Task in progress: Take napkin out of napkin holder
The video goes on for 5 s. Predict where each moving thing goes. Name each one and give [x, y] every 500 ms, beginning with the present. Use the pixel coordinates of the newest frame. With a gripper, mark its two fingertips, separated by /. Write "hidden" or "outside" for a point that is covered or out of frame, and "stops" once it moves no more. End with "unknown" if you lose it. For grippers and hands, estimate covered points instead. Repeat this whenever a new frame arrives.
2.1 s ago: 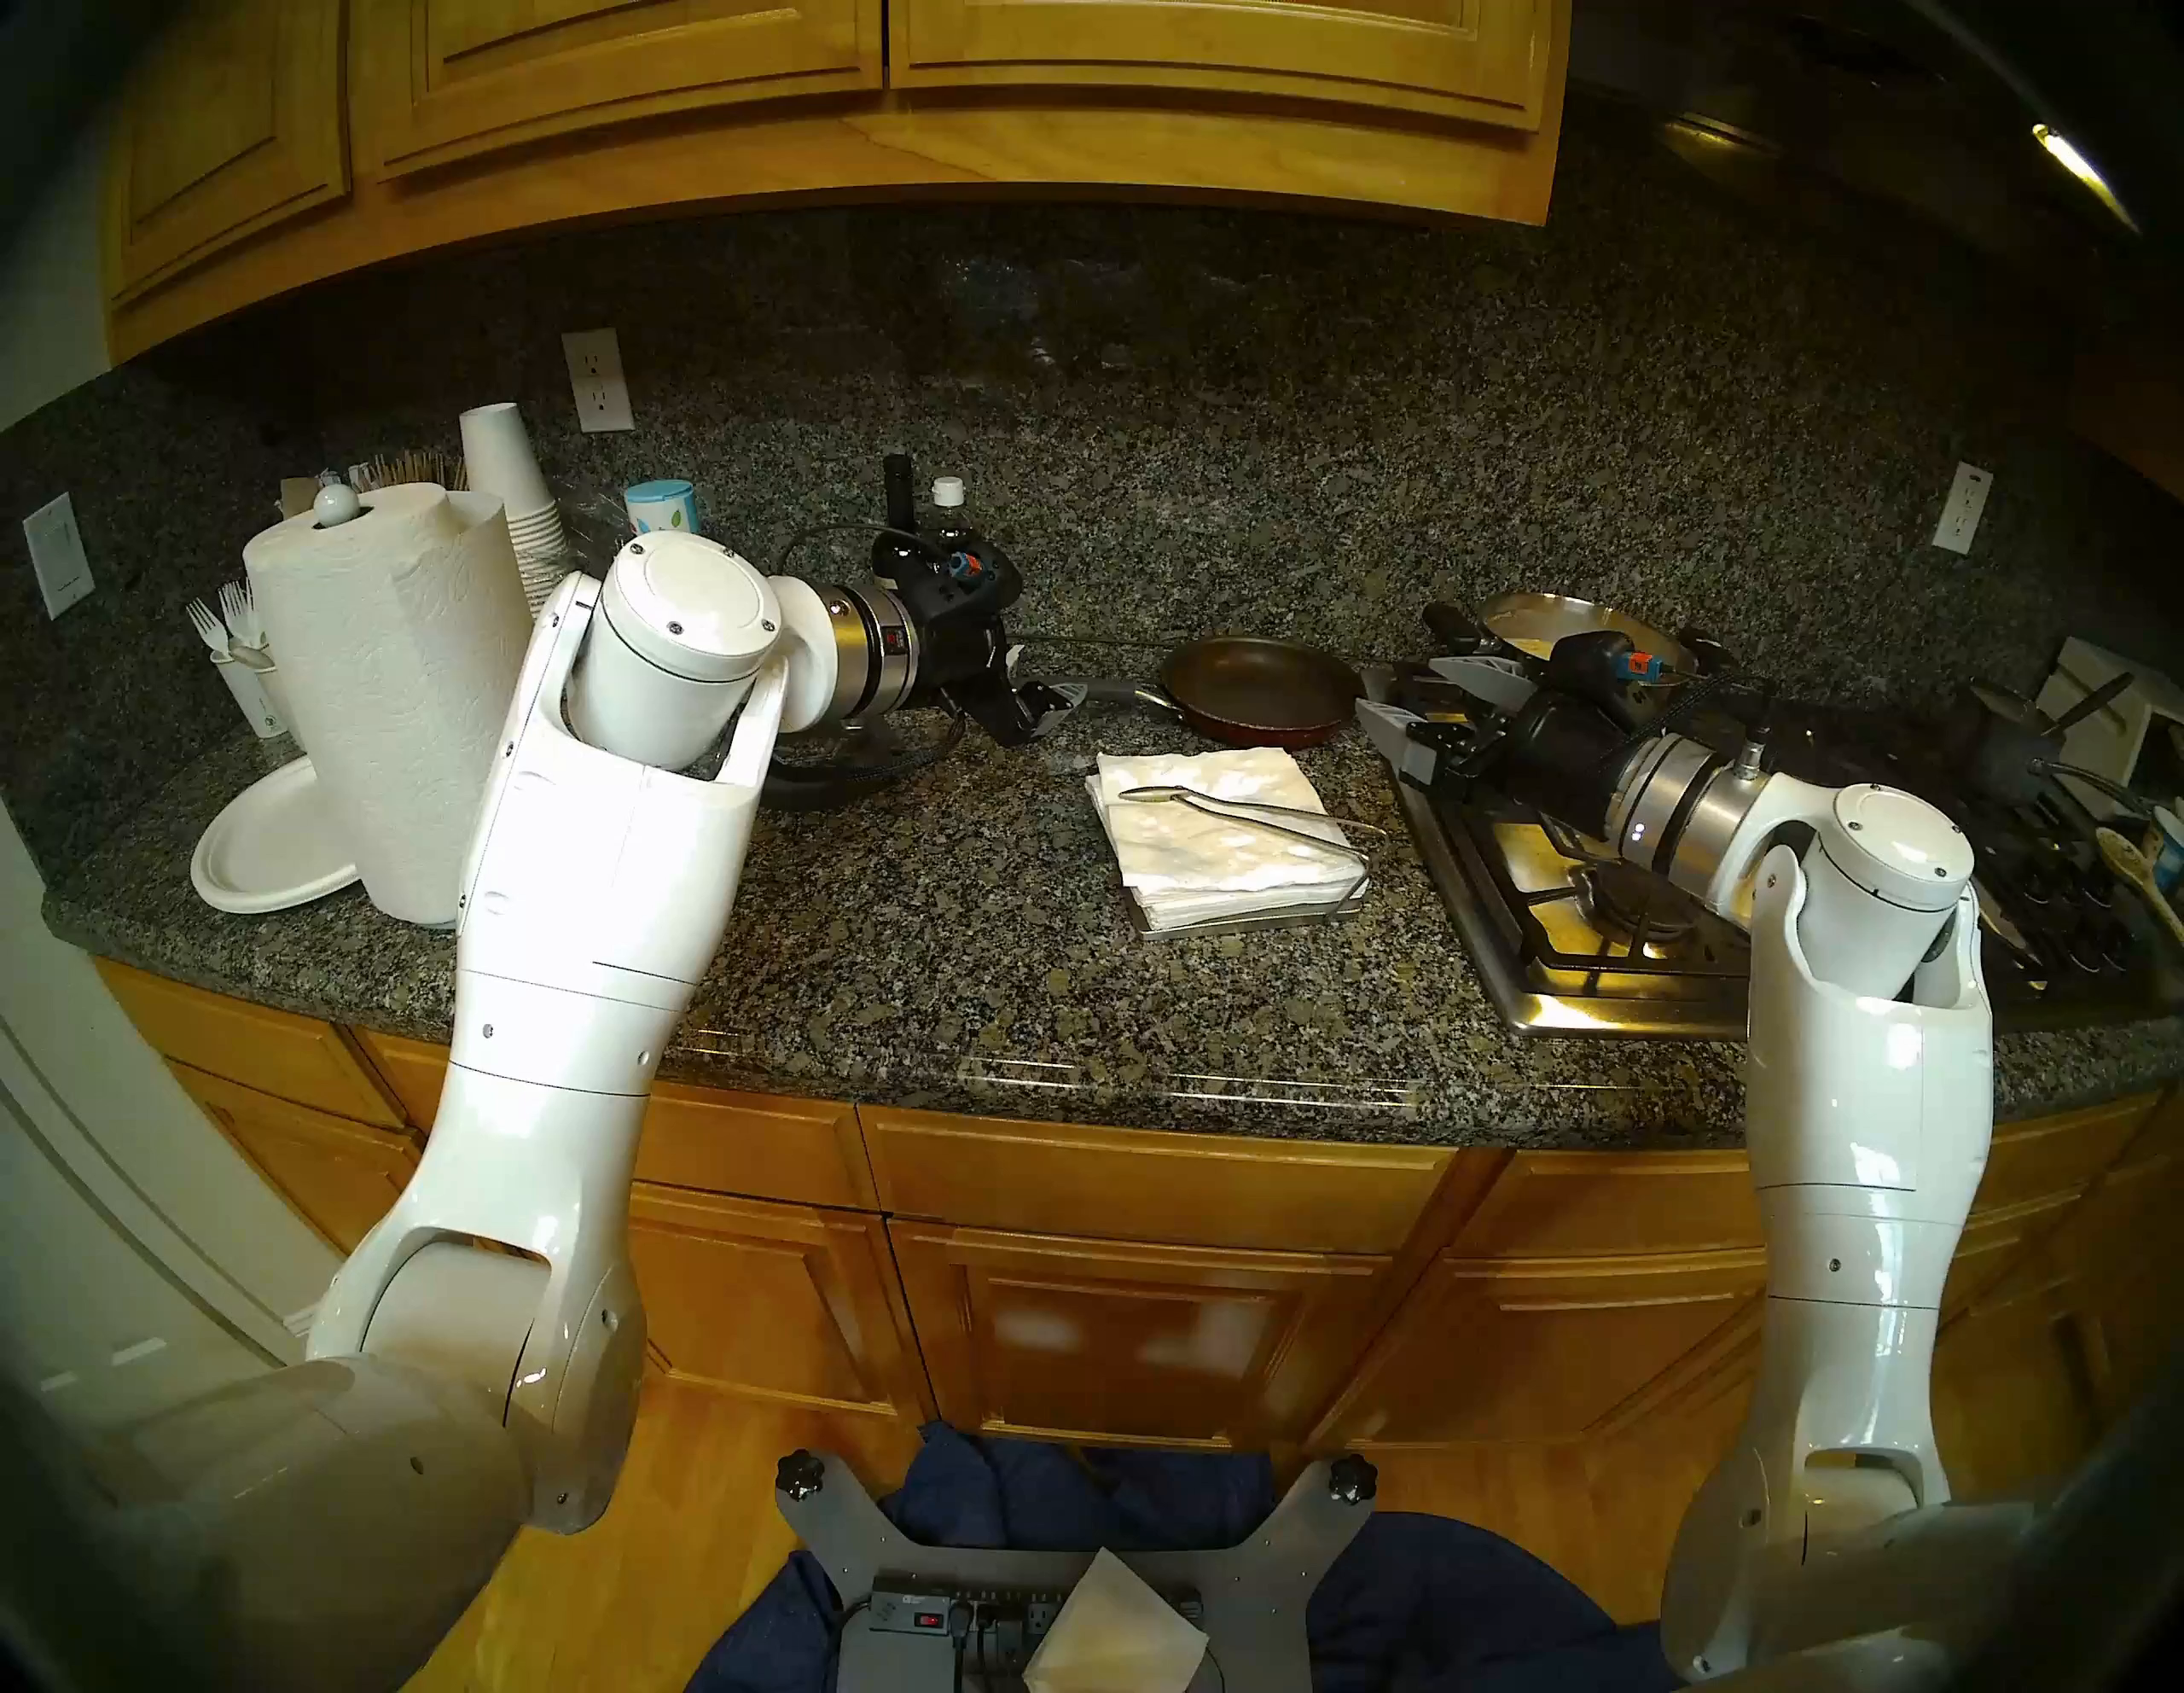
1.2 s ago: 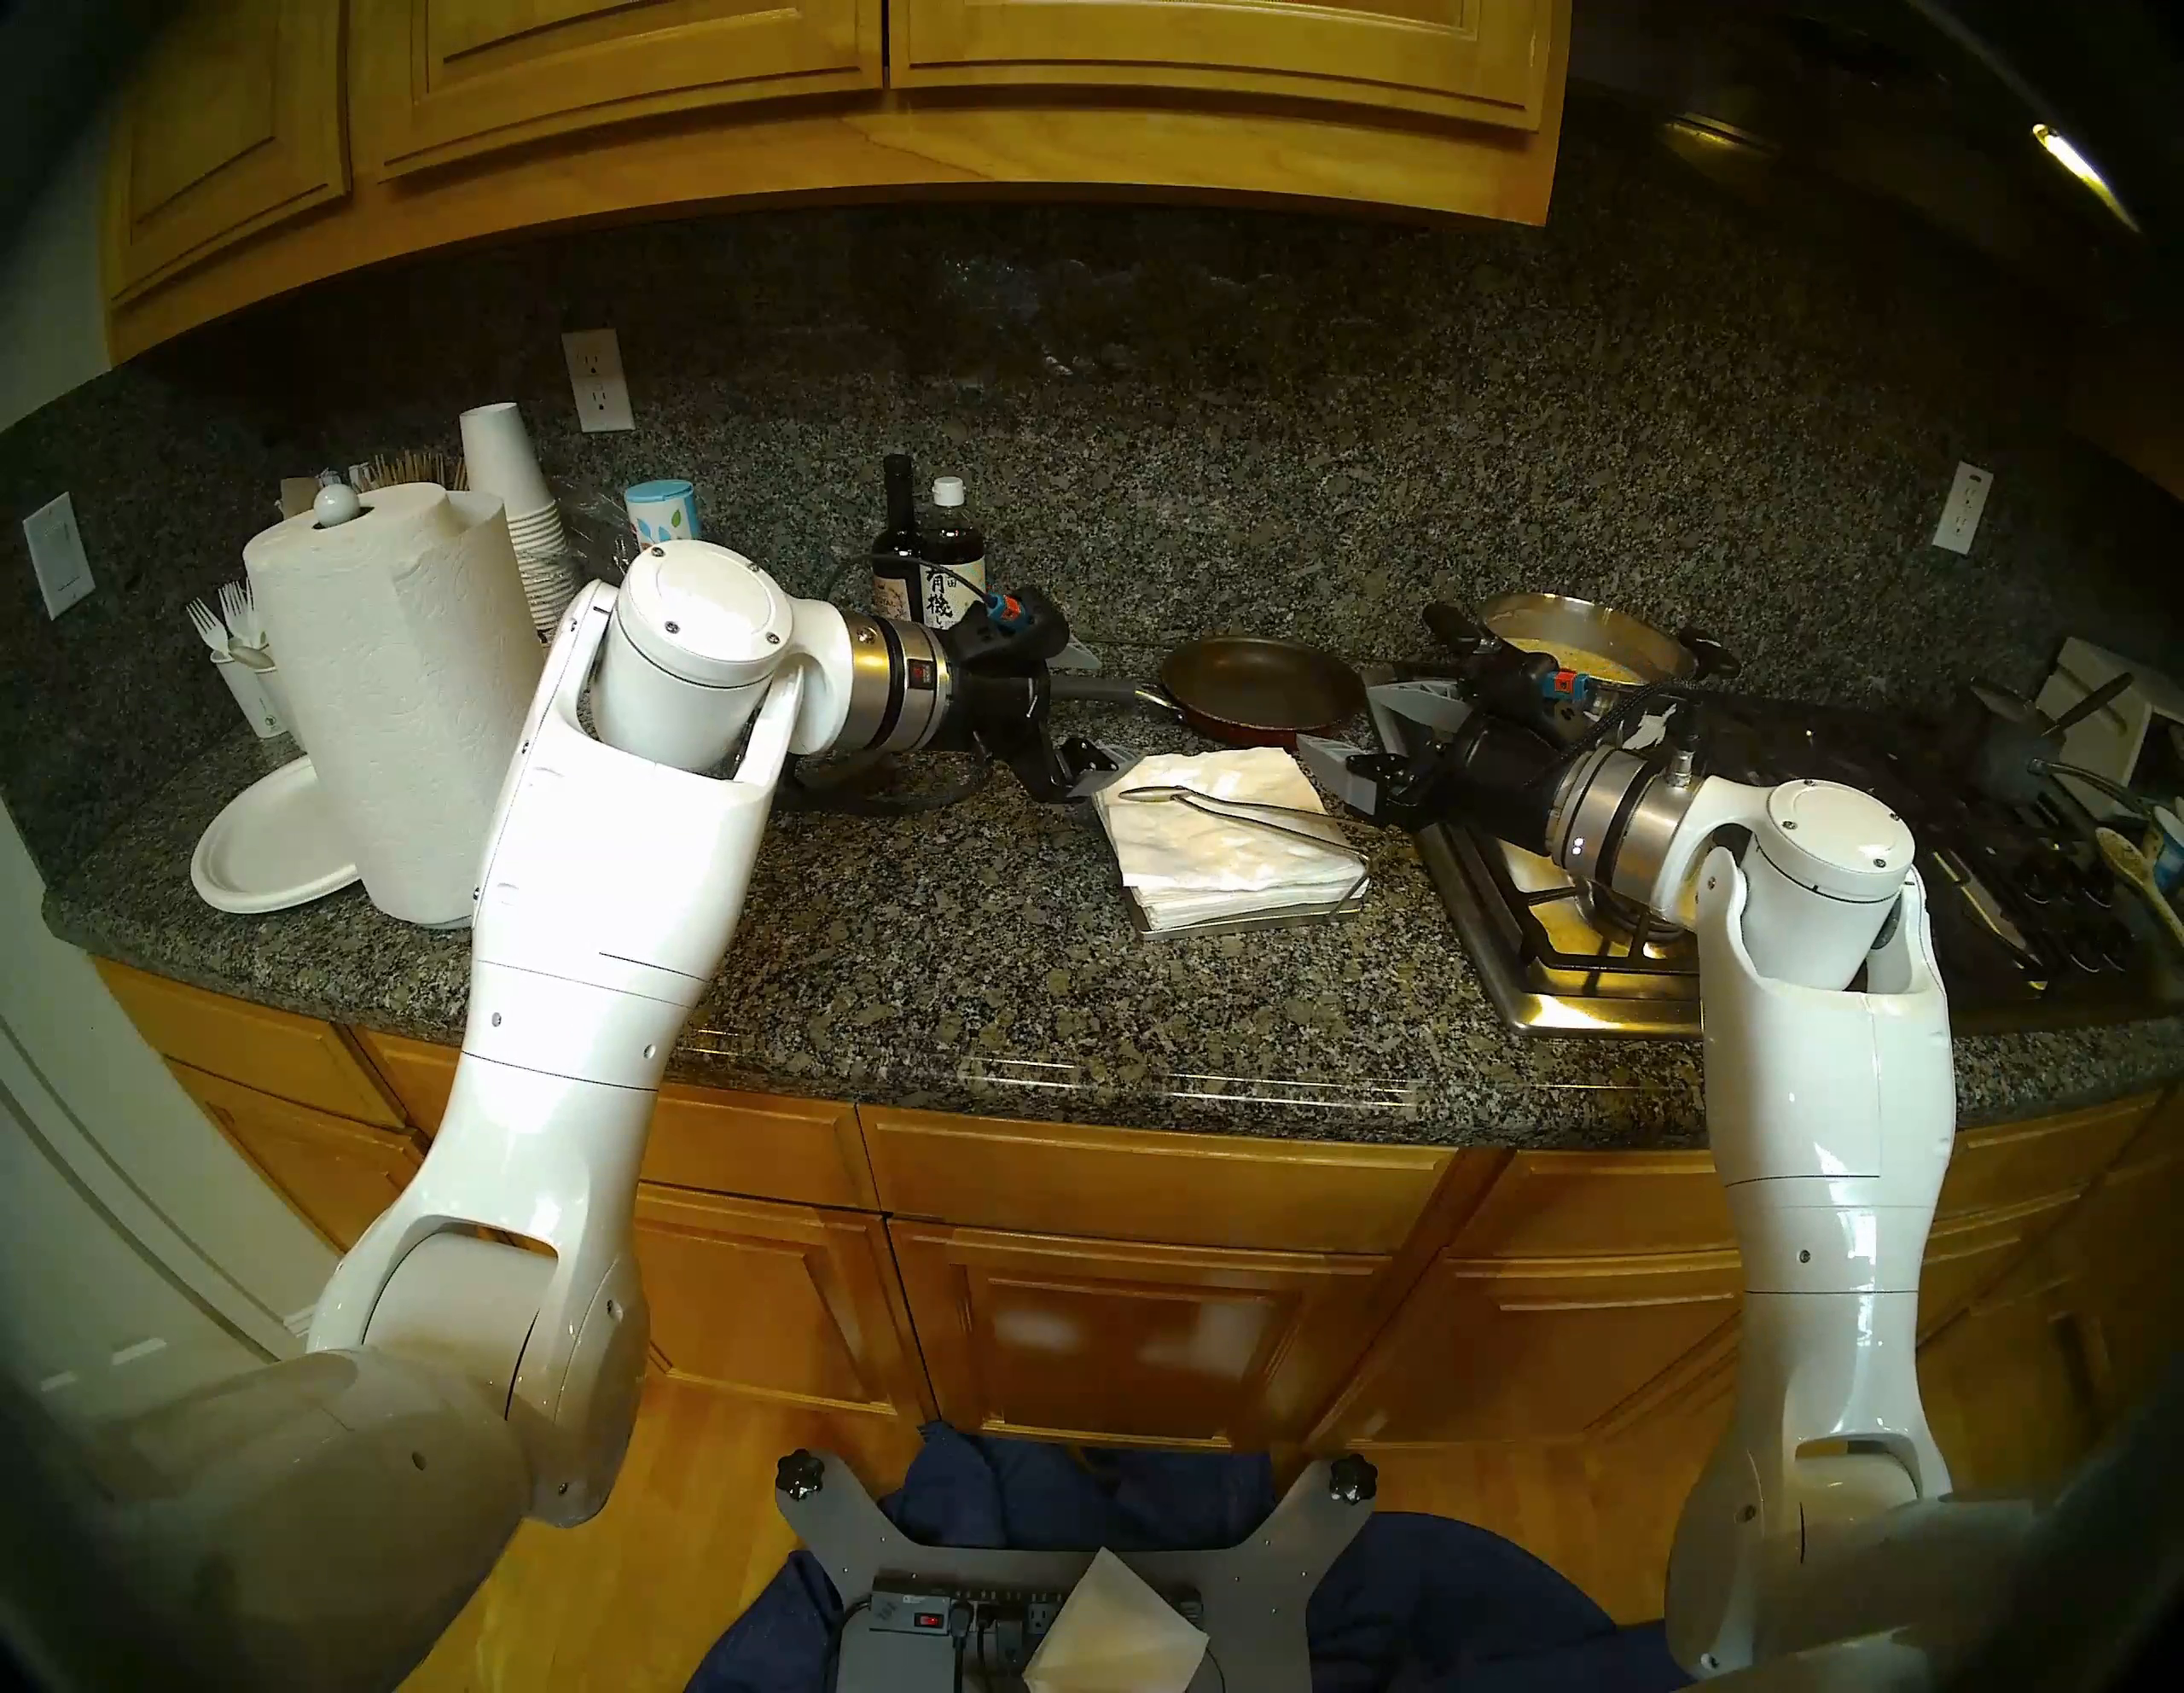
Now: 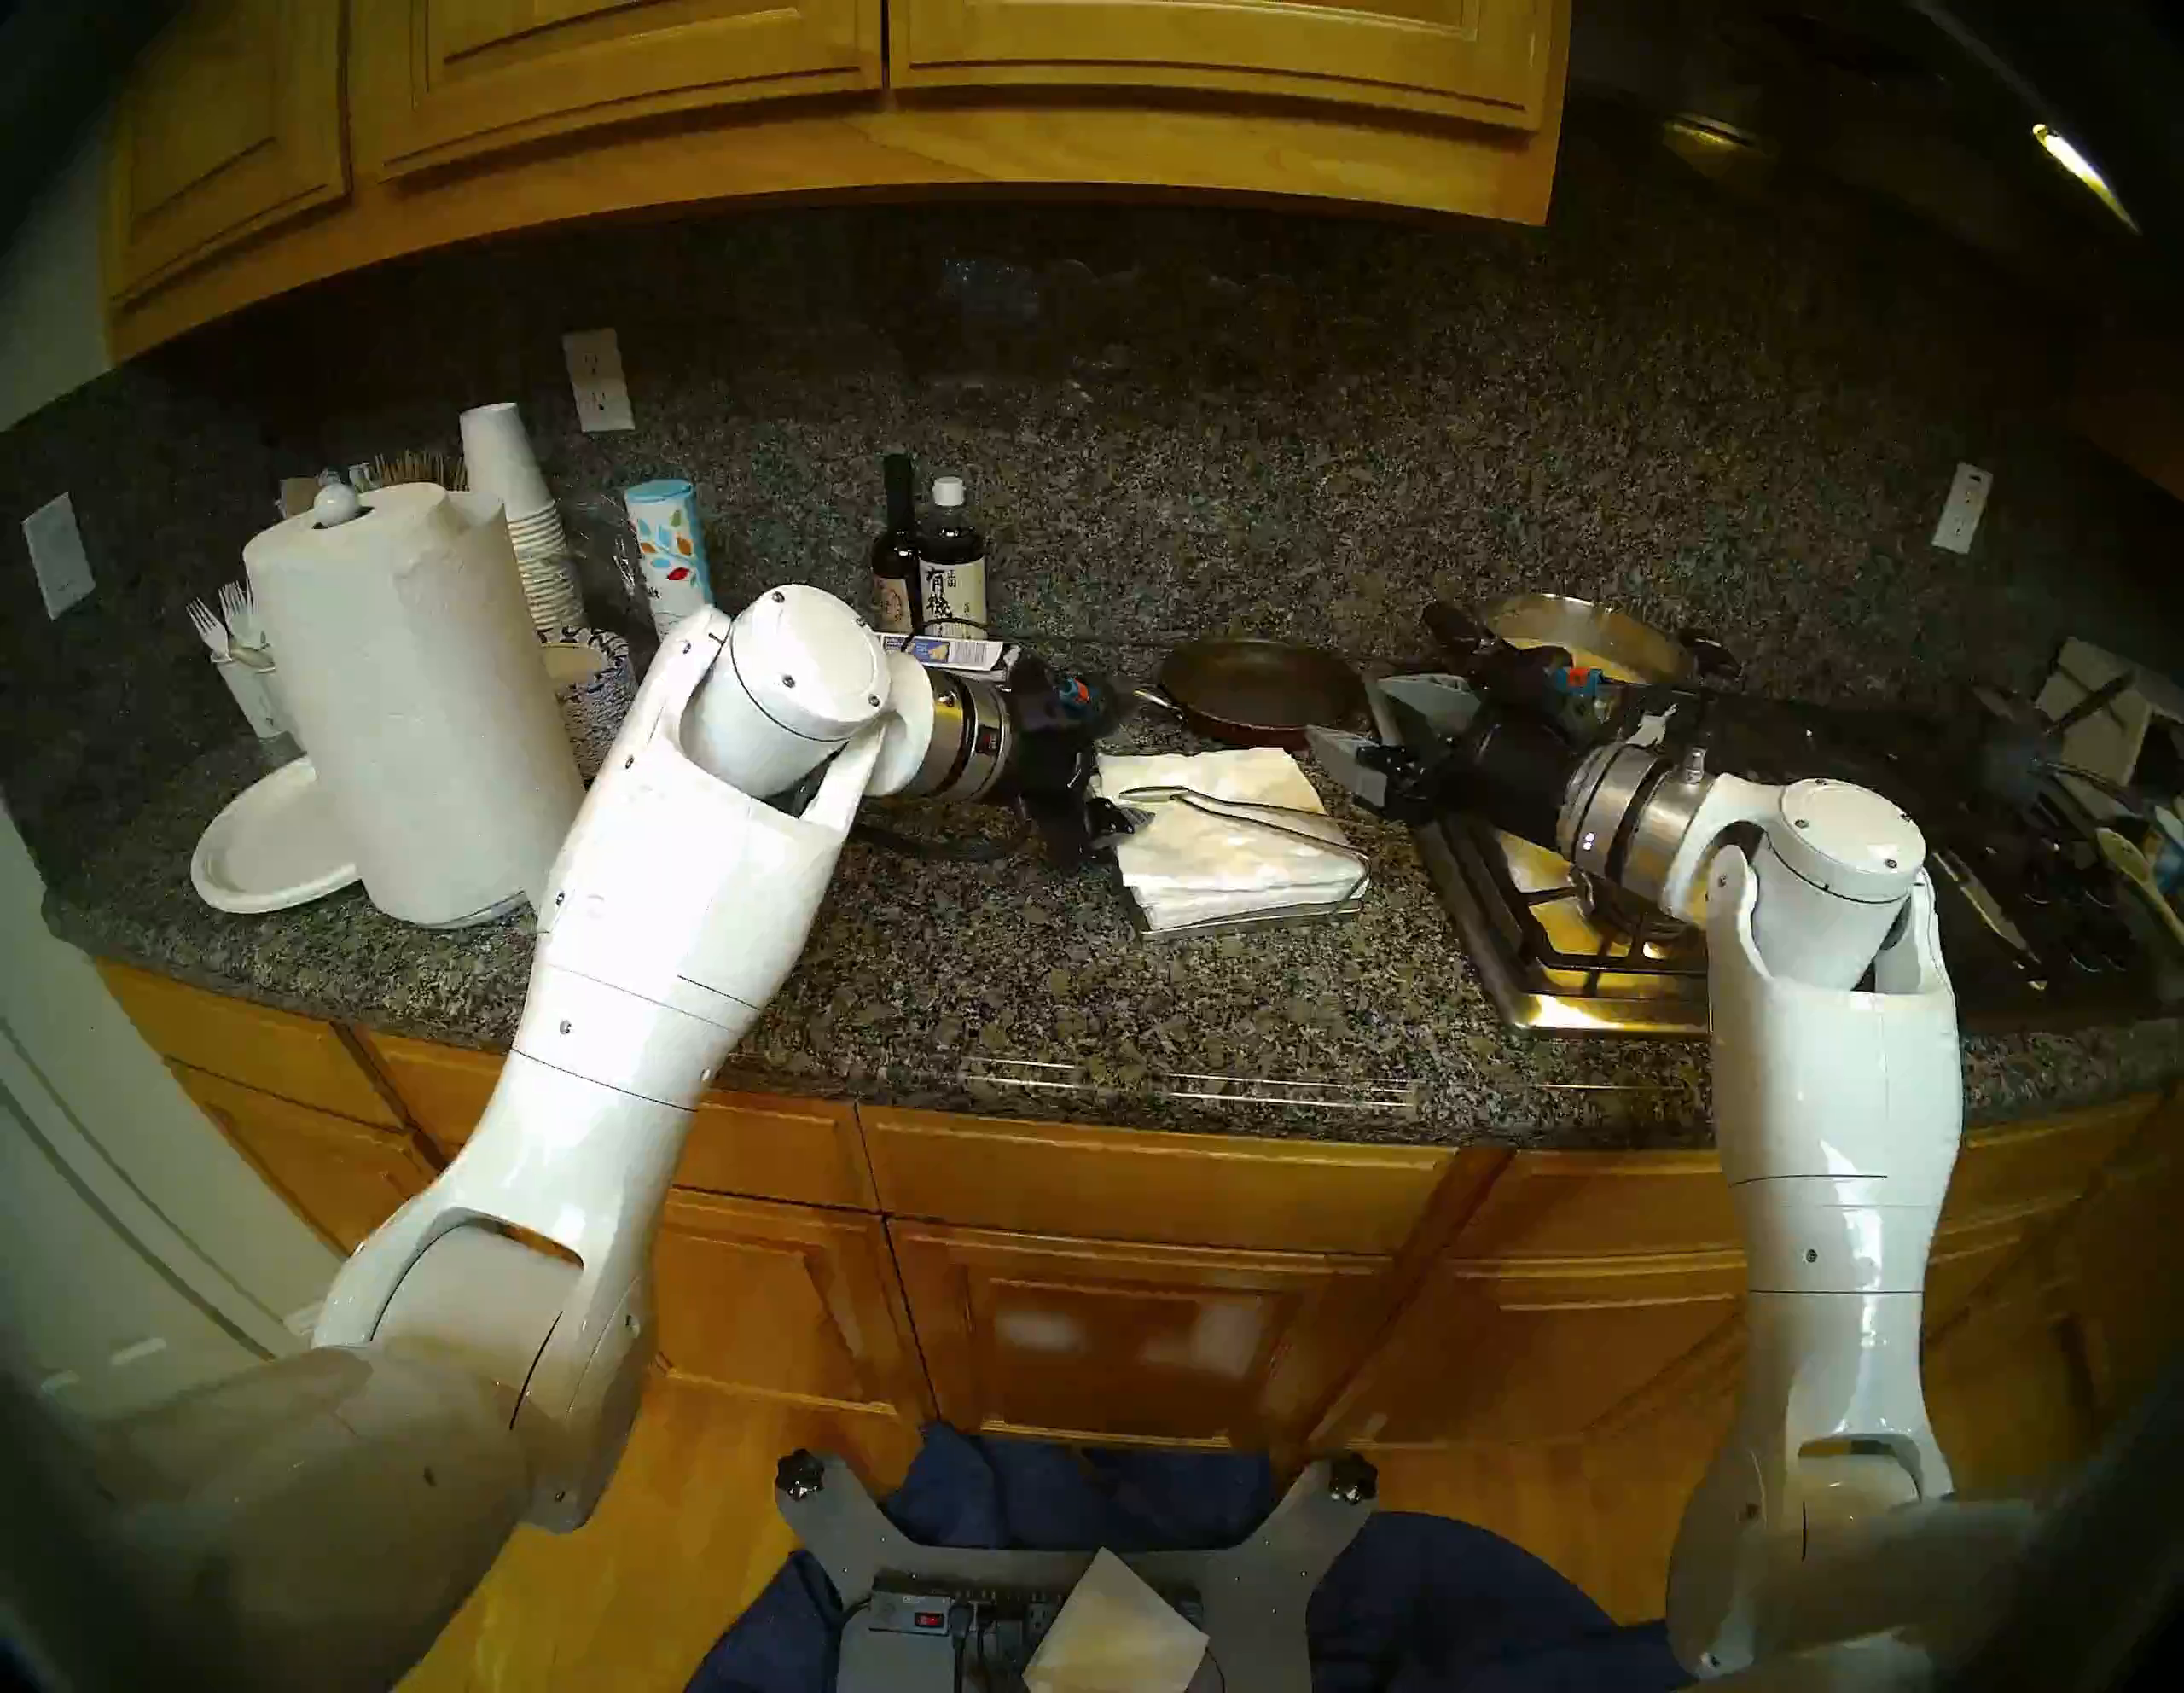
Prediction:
robot's left gripper: [1104, 729]/[1124, 804] [1097, 718]/[1115, 795] [1092, 714]/[1109, 792] [1105, 718]/[1117, 797] [1113, 711]/[1120, 792] [1114, 704]/[1117, 795] [1115, 702]/[1119, 793] [1111, 706]/[1114, 796] [1113, 698]/[1116, 788] [1122, 690]/[1125, 780] [1137, 688]/[1140, 779]

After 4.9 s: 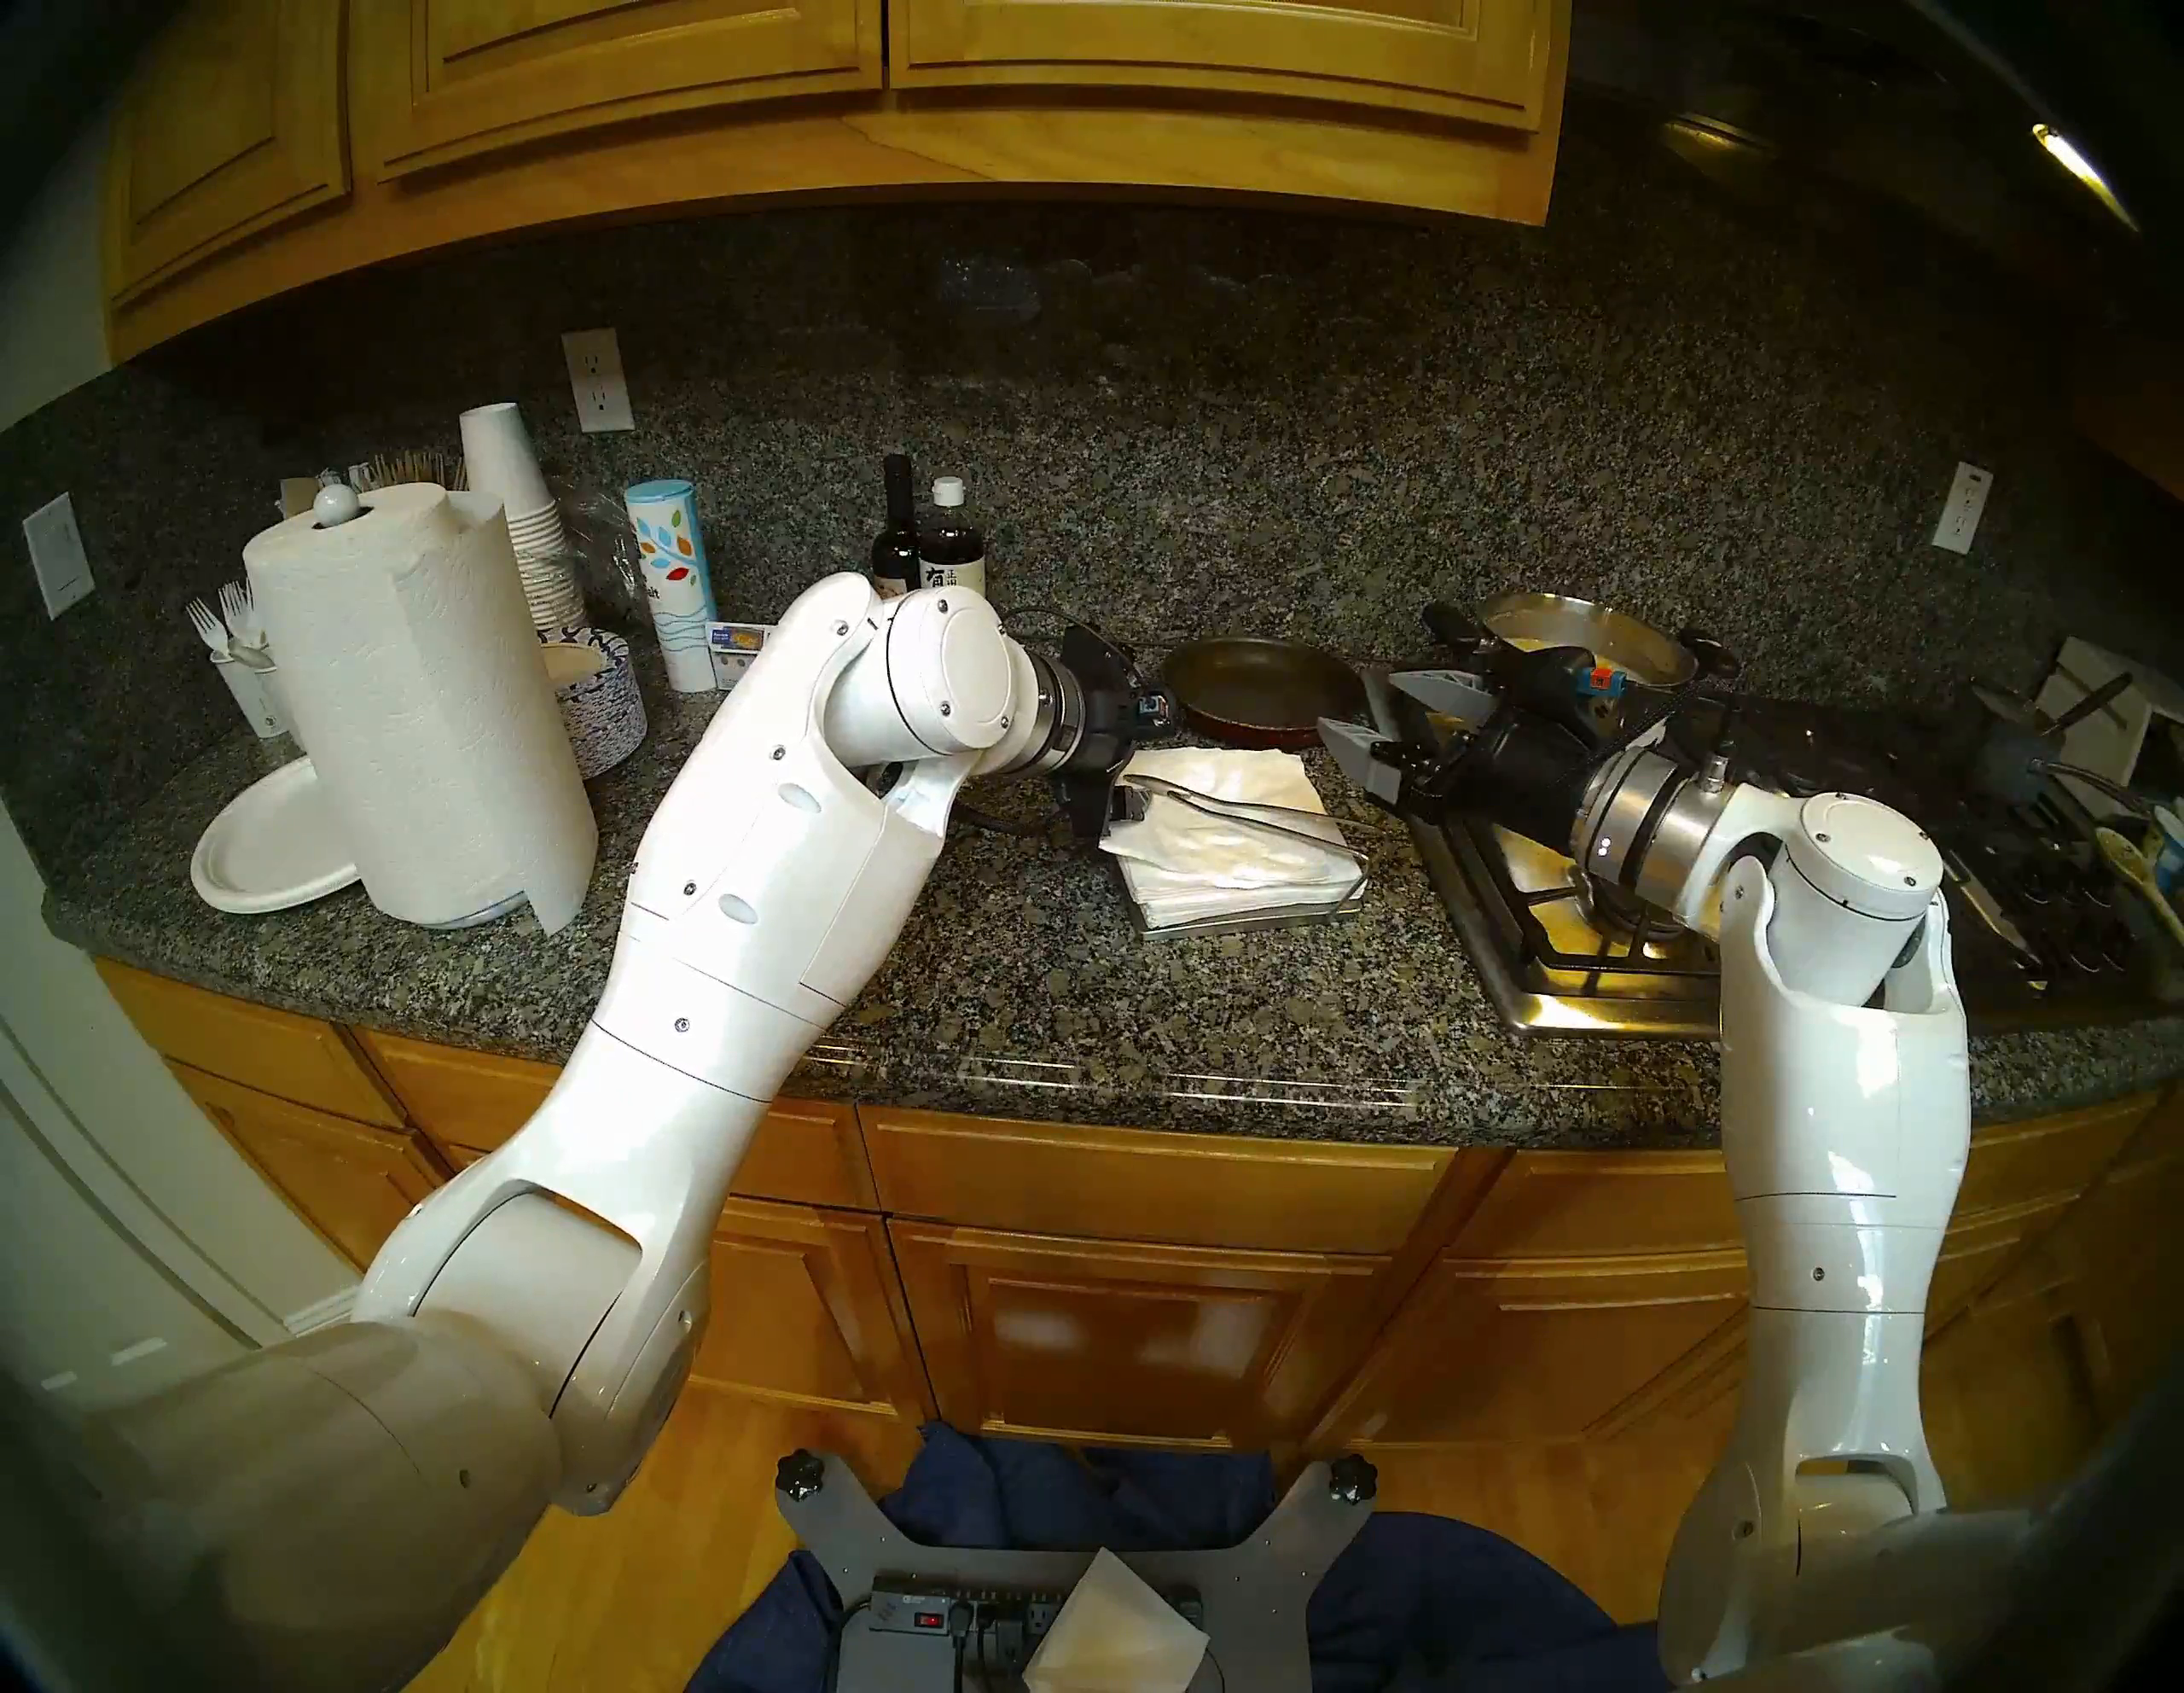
robot's left gripper: [1134, 689]/[1136, 780] [1132, 702]/[1135, 774] [1132, 736]/[1133, 783] [1142, 727]/[1144, 771] [1143, 723]/[1143, 779] [1141, 732]/[1140, 790] [1136, 738]/[1137, 795] [1135, 751]/[1136, 797] stops

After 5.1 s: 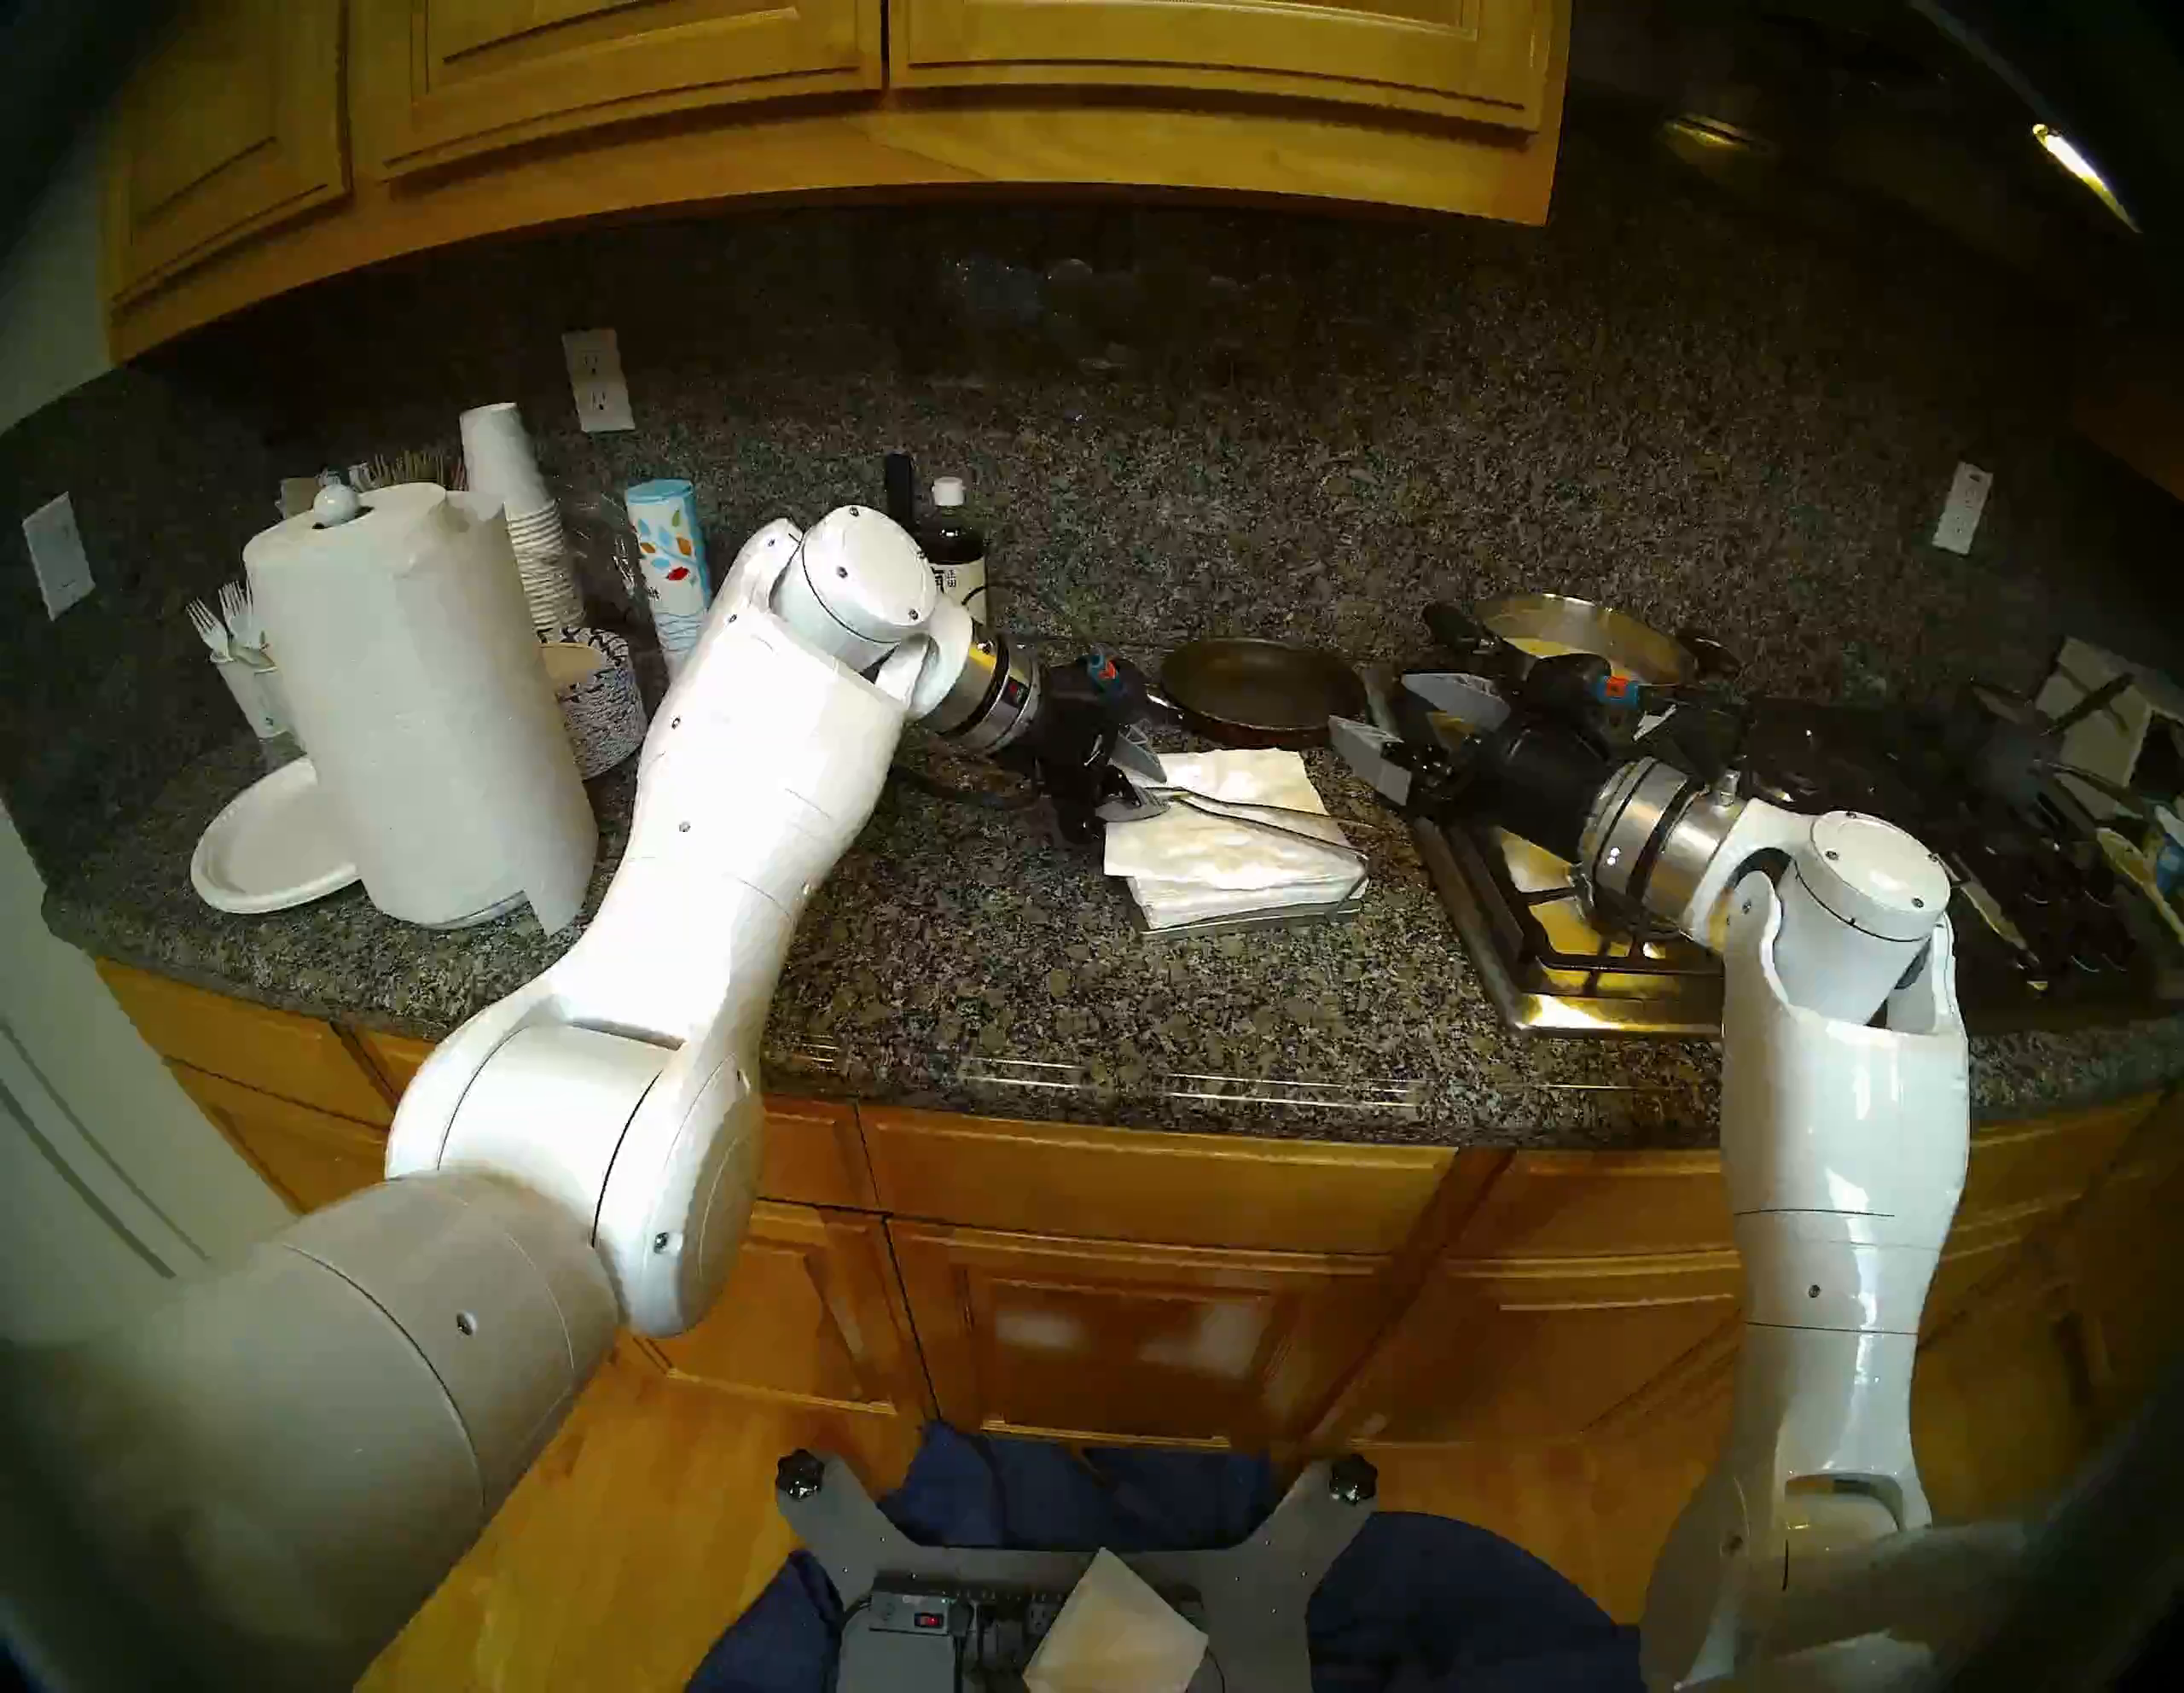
hinged metal arm of napkin holder: [1242, 812] [1242, 812] [1242, 812] [1242, 809] [1242, 778] [1242, 751] [1231, 794] stops
robot's left gripper: [1139, 750]/[1140, 792] [1137, 756]/[1137, 783] [1134, 760]/[1134, 788] [1136, 763]/[1137, 766] [1148, 720]/[1148, 724] [1166, 692]/[1166, 696] [1189, 677]/[1189, 681] [1134, 698]/[1135, 721] [1147, 710]/[1142, 765] [1183, 718]/[1174, 792] [1217, 727]/[1206, 800]
robot's right gripper: [1453, 702]/[1385, 744] [1453, 702]/[1386, 744] [1453, 702]/[1385, 744] [1455, 699]/[1387, 741] [1435, 713]/[1367, 758] [1394, 744]/[1326, 801] [1377, 751]/[1308, 815] [1393, 747]/[1322, 810] [1402, 741]/[1330, 799] [1449, 711]/[1371, 759] [1470, 706]/[1391, 750]

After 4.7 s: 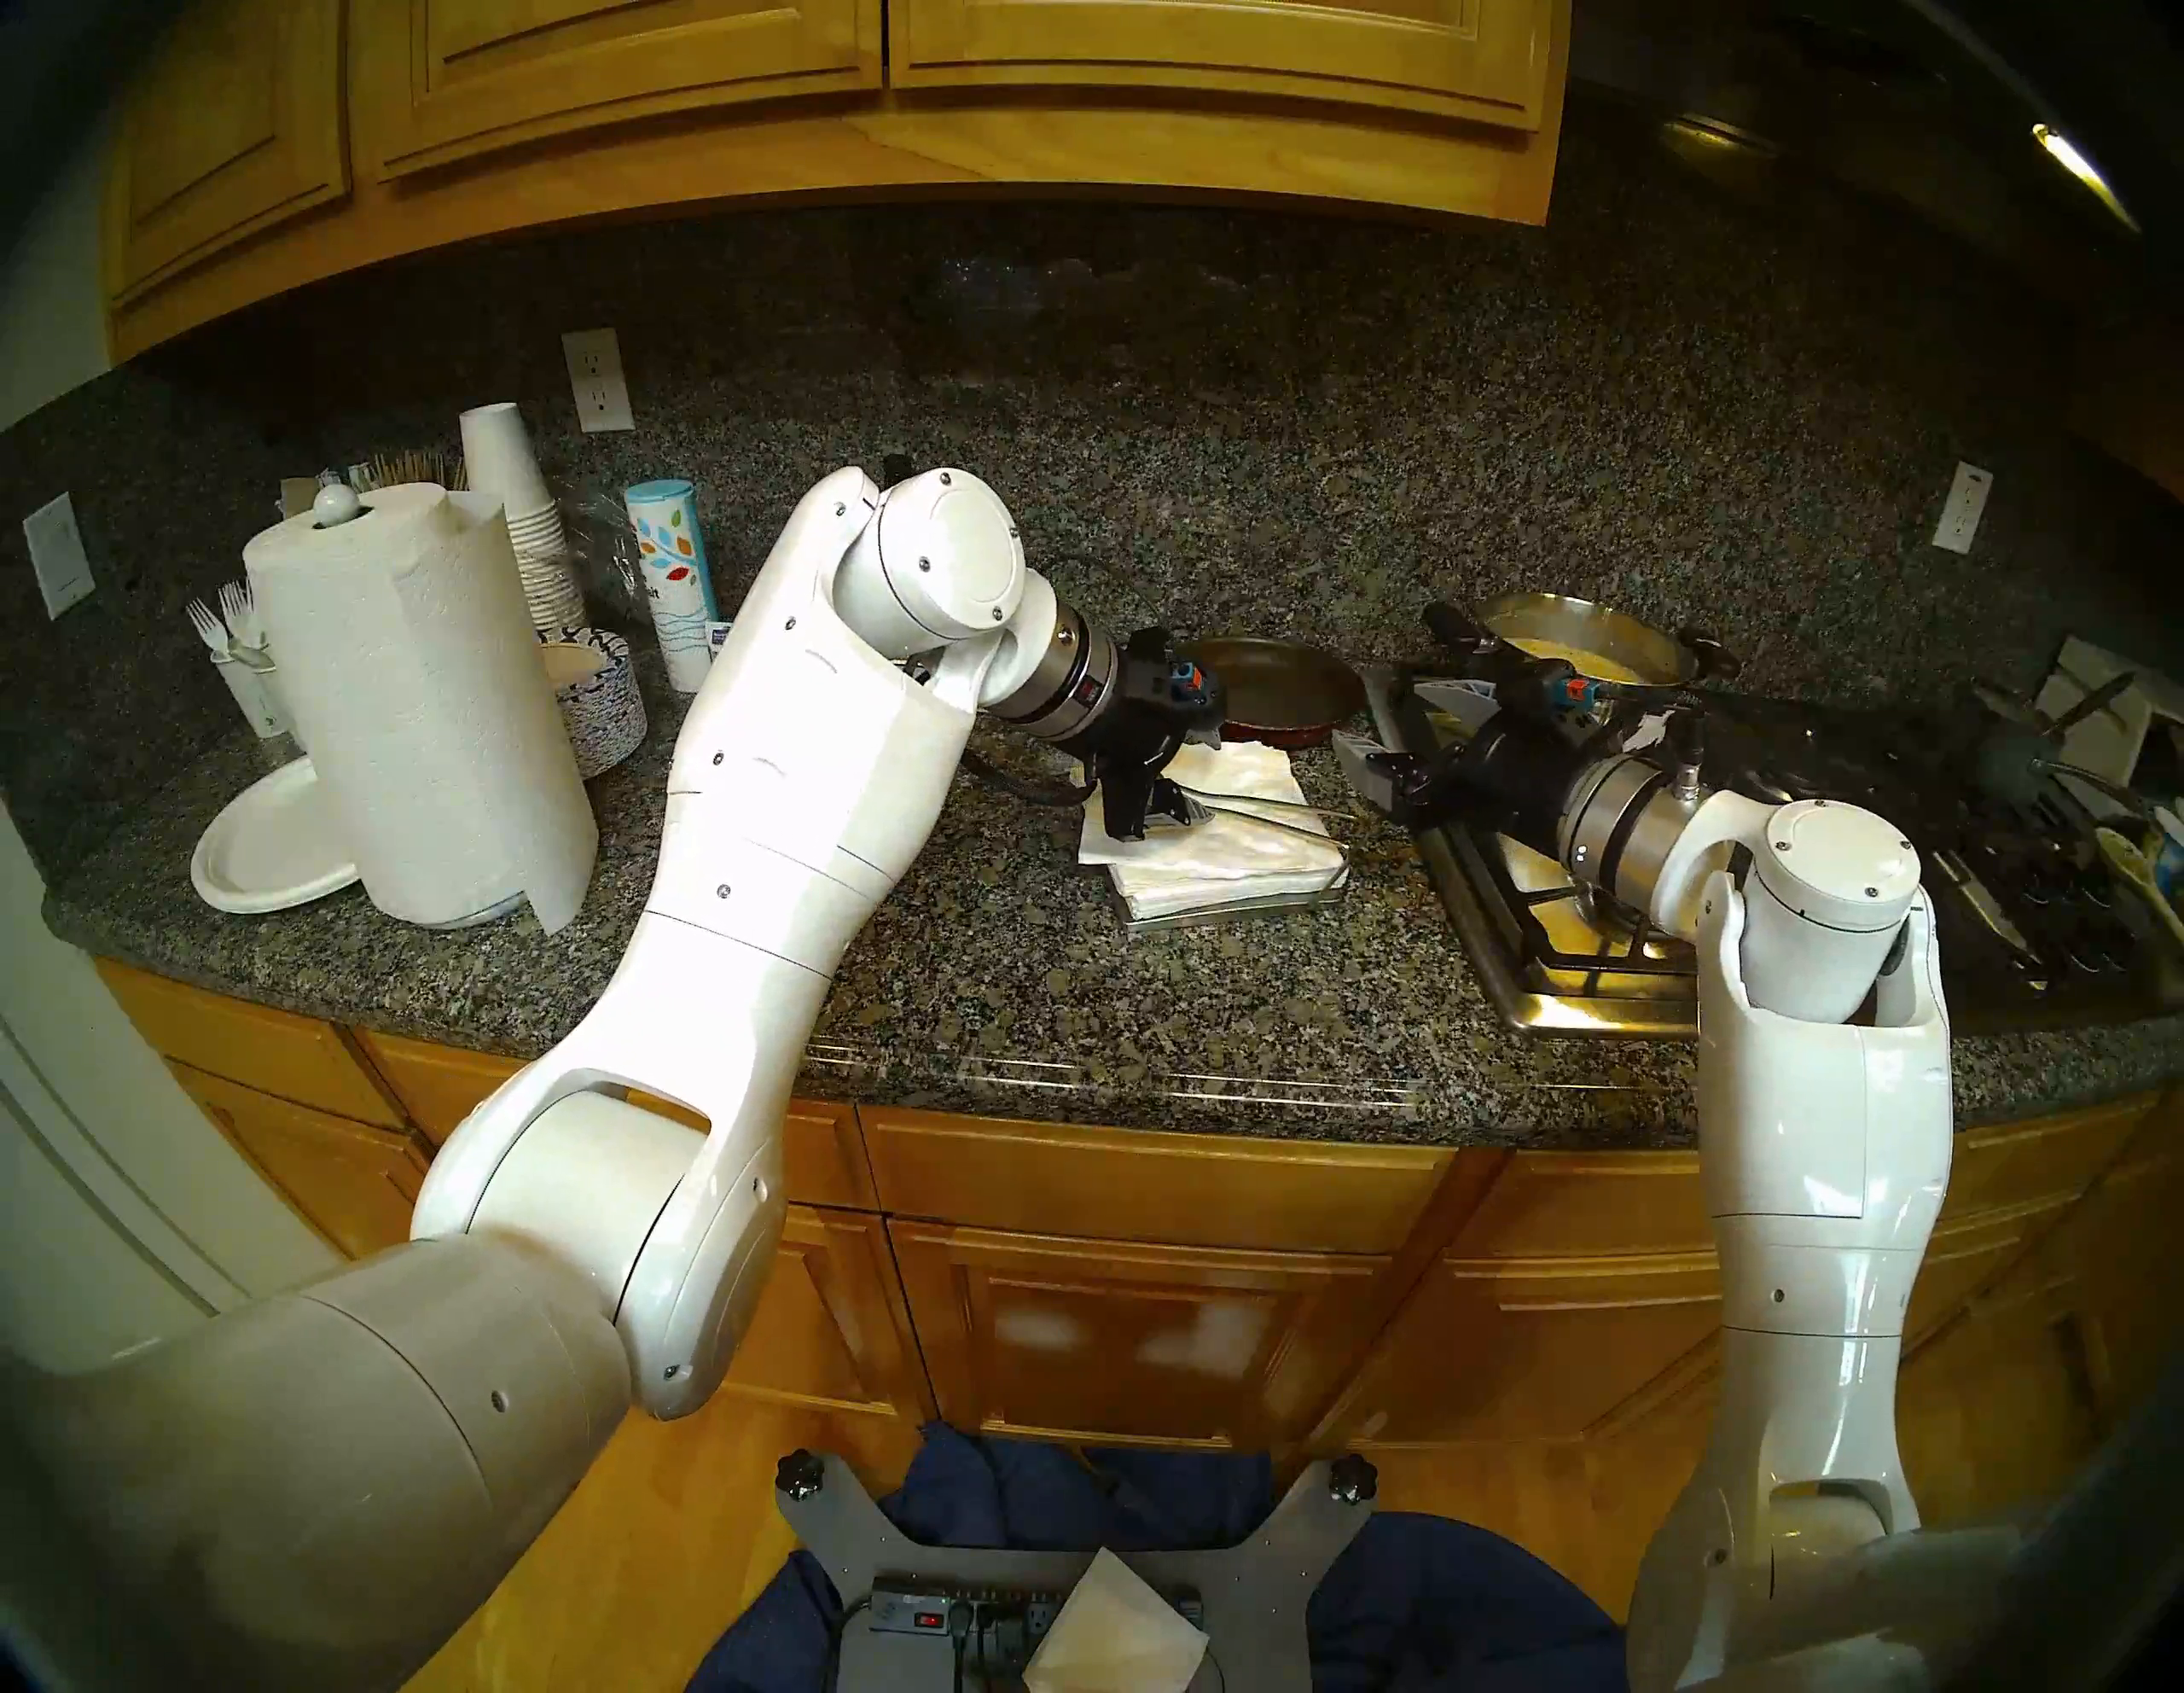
hinged metal arm of napkin holder: [1235, 806] [1238, 806] [1239, 806] [1239, 806] [1262, 796] [1291, 784] [1318, 773] [1340, 766] [1362, 759] stops
robot's left gripper: [1199, 720]/[1190, 794] [1221, 726]/[1210, 800] [1222, 725]/[1210, 799] [1218, 717]/[1207, 798] [1230, 700]/[1222, 787] [1245, 669]/[1242, 762] [1290, 639]/[1290, 736] [1336, 610]/[1339, 714] [1334, 597]/[1334, 704] [1201, 605]/[1201, 715] [1106, 621]/[1108, 727]
robot's right gripper: [1460, 708]/[1380, 754] [1476, 705]/[1397, 749] [1481, 703]/[1400, 747] [1480, 701]/[1400, 745] [1477, 700]/[1397, 744] [1475, 699]/[1396, 744] [1532, 681]/[1448, 721] [1573, 670]/[1485, 707] [1575, 668]/[1486, 705] [1576, 666]/[1488, 703] [1548, 680]/[1463, 716]

